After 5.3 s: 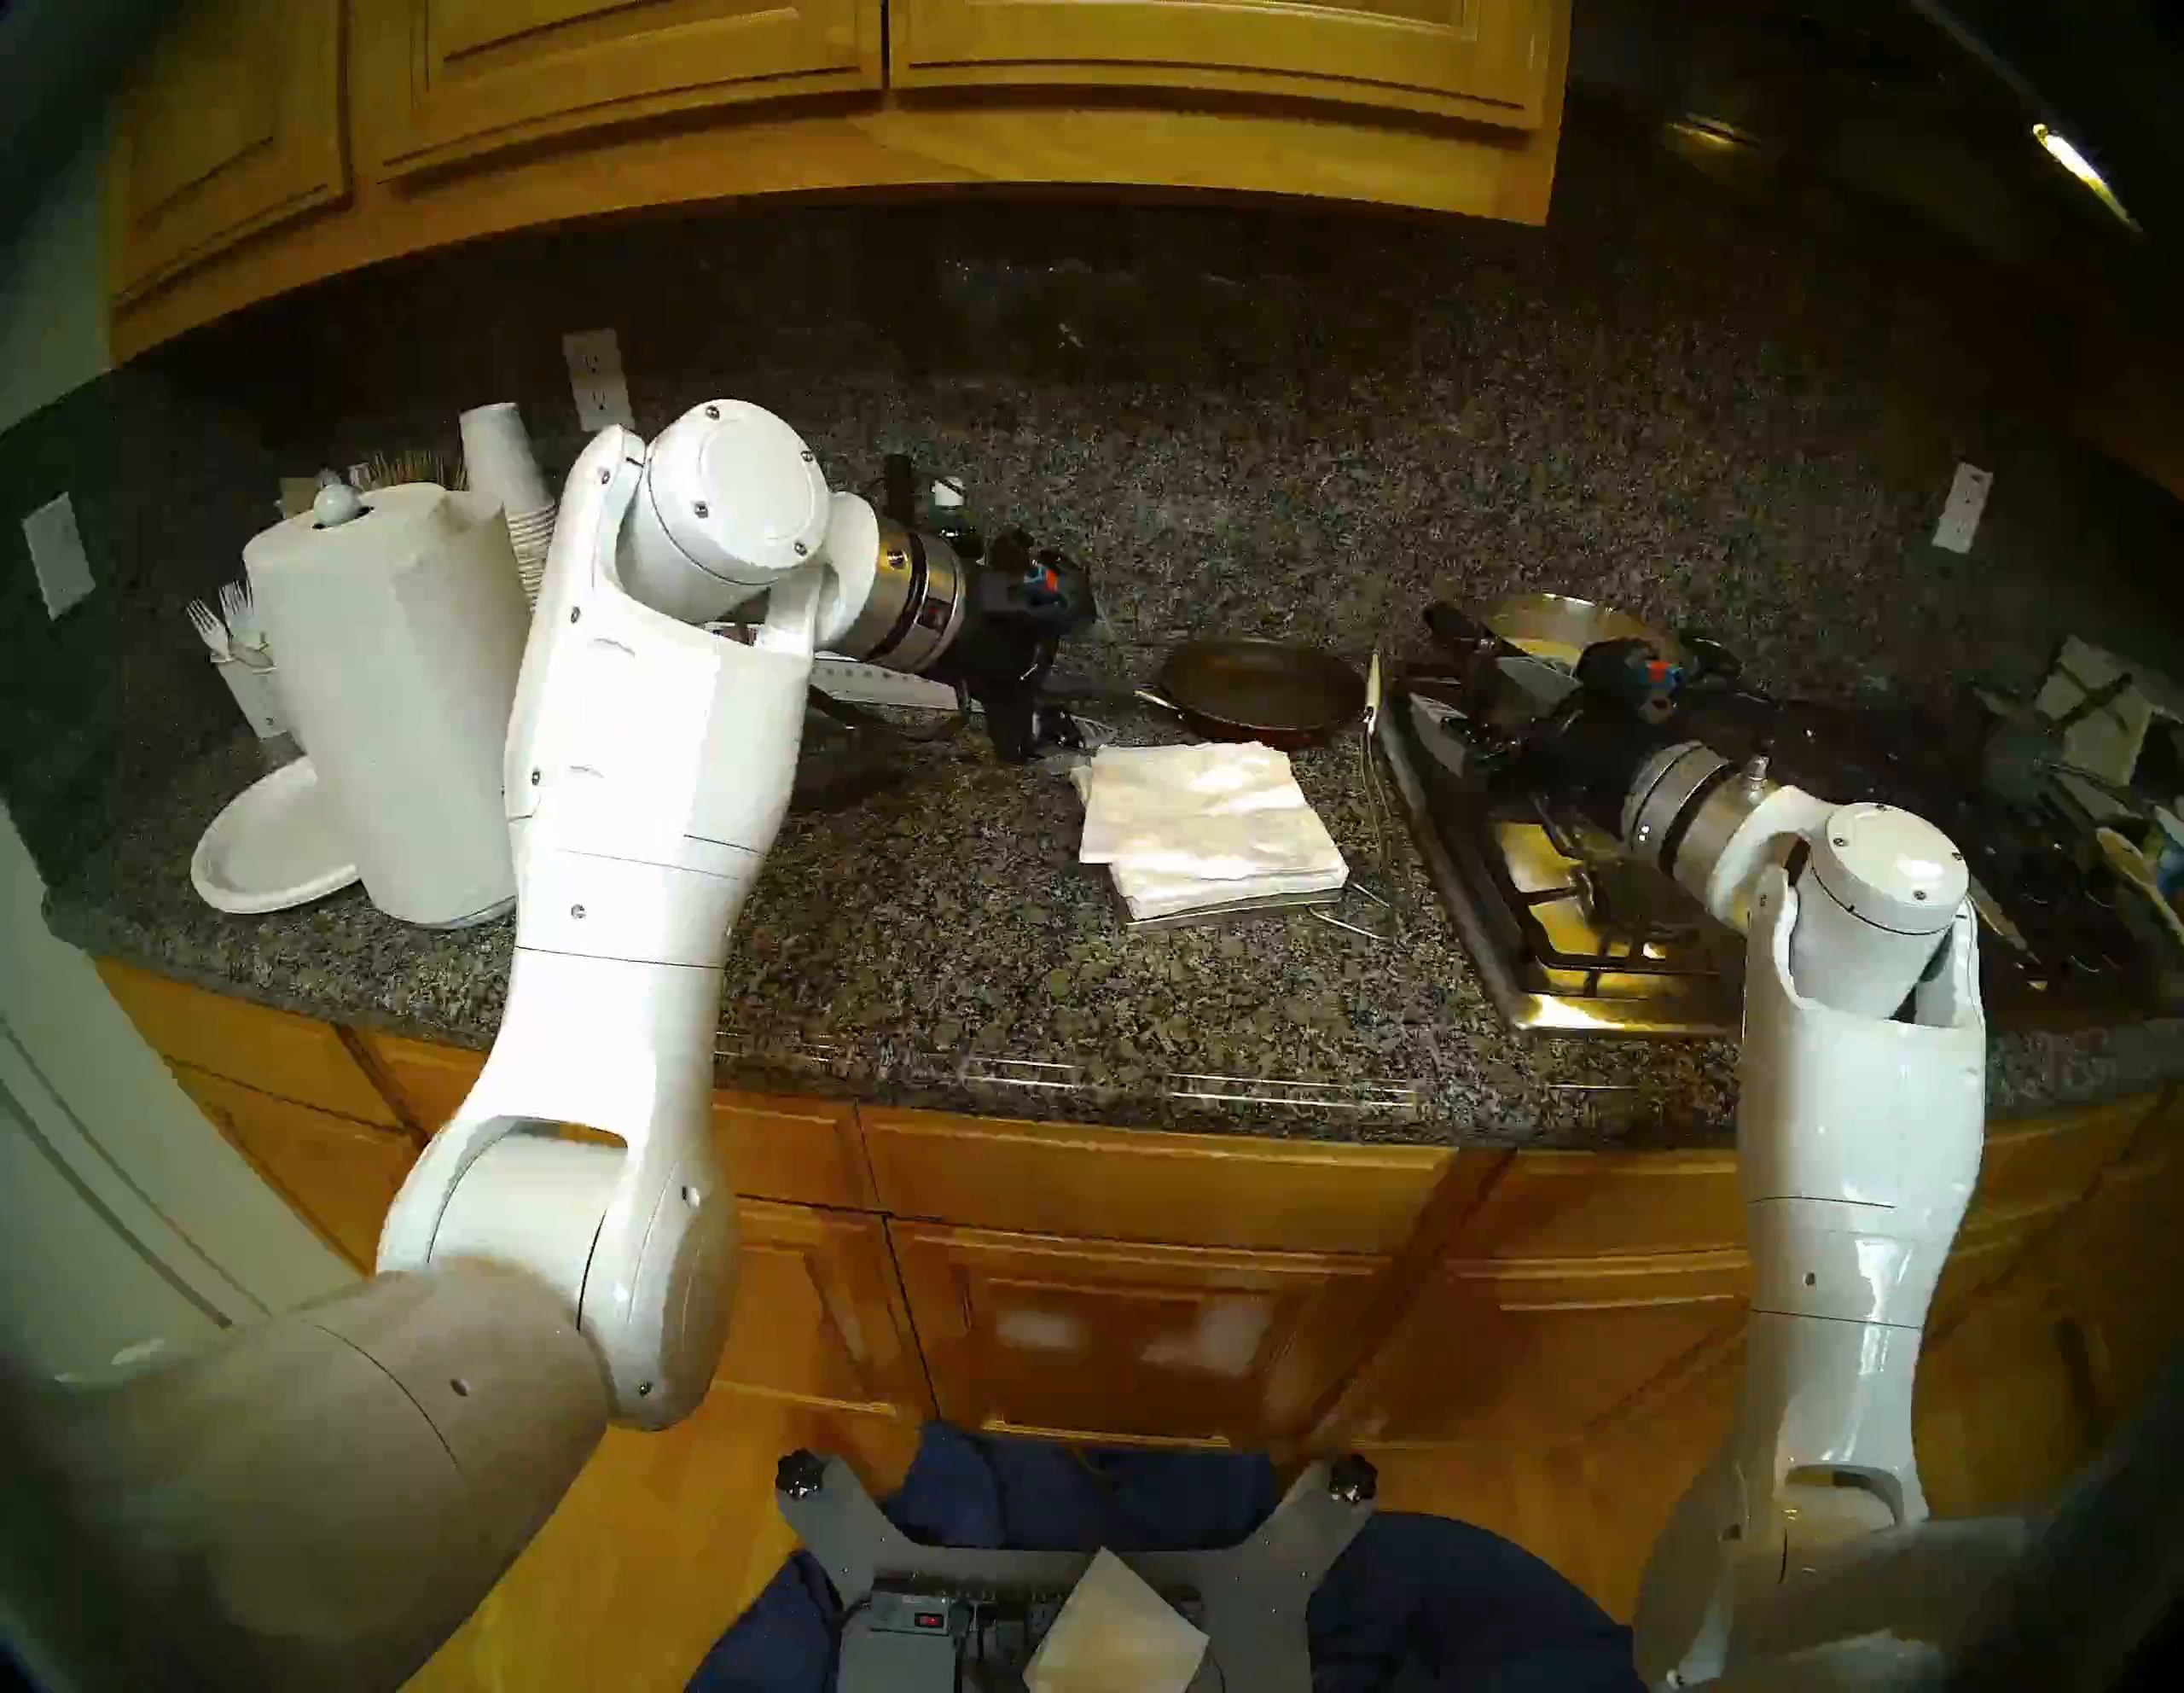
white paper napkin: [1201, 809] [1201, 809] [1201, 809] [1201, 809] [1201, 809] [1201, 809] [1205, 806] [1160, 798] [1115, 790] [1054, 799] [969, 833]
robot's left gripper: [1079, 611]/[1081, 713] [1064, 670]/[1063, 768] [1049, 711]/[1045, 804] [1048, 757]/[1041, 848] [1058, 774]/[1052, 856] [1058, 769]/[1053, 850] [1071, 777]/[1067, 830] [1085, 777]/[1083, 824] [1028, 767]/[1028, 772] [908, 765]/[908, 768] [842, 819]/[842, 823]

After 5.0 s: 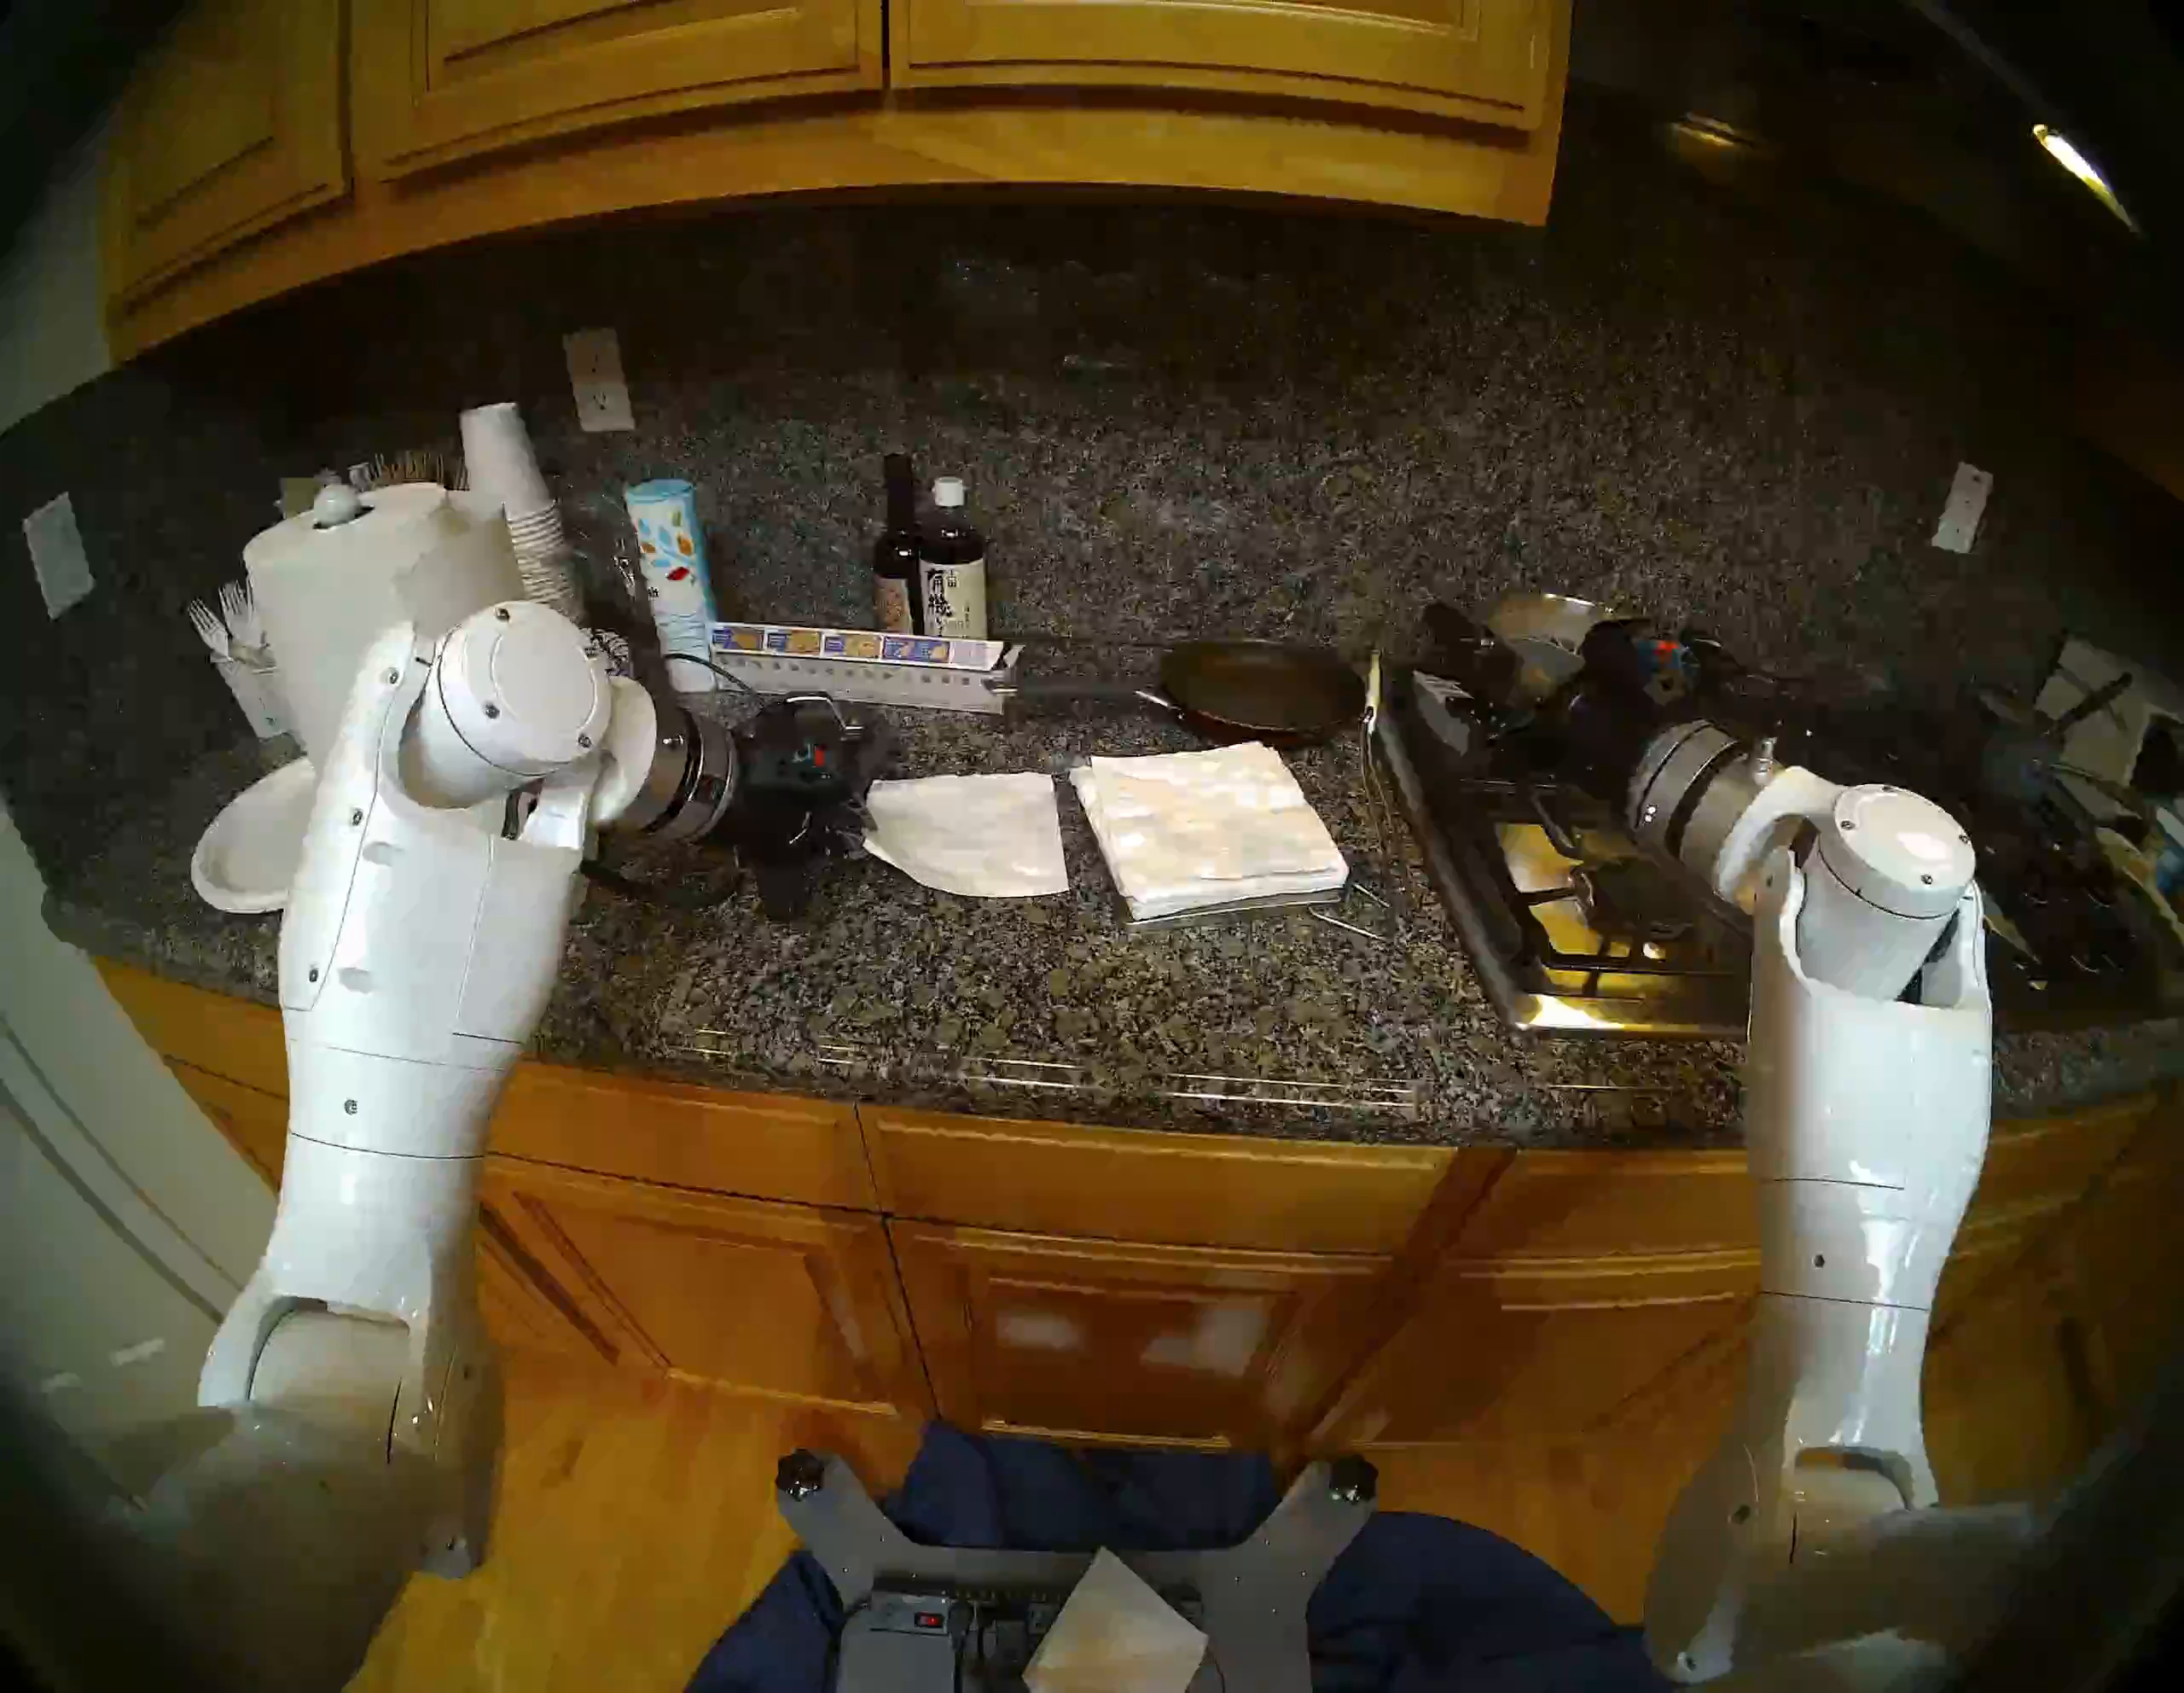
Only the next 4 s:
hinged metal arm of napkin holder: [1375, 754] [1375, 754] [1375, 754] [1375, 754] [1375, 754] [1355, 751] [1246, 799] stops
robot's left gripper: [842, 819]/[842, 823] [807, 688]/[816, 795] [950, 606]/[968, 715] [1026, 582]/[1050, 686] [1038, 542]/[1065, 650] [1038, 552]/[1067, 660] [1016, 559]/[1046, 666] [1034, 566]/[1064, 673] [1052, 566]/[1080, 675]
robot's right gripper: [1544, 660]/[1460, 698] [1552, 658]/[1468, 695] [1552, 657]/[1468, 695] [1540, 664]/[1457, 705] [1471, 698]/[1453, 708] [1402, 719]/[1400, 720] [1340, 744]/[1339, 746] [1395, 696]/[1394, 697] [1436, 669]/[1384, 700]

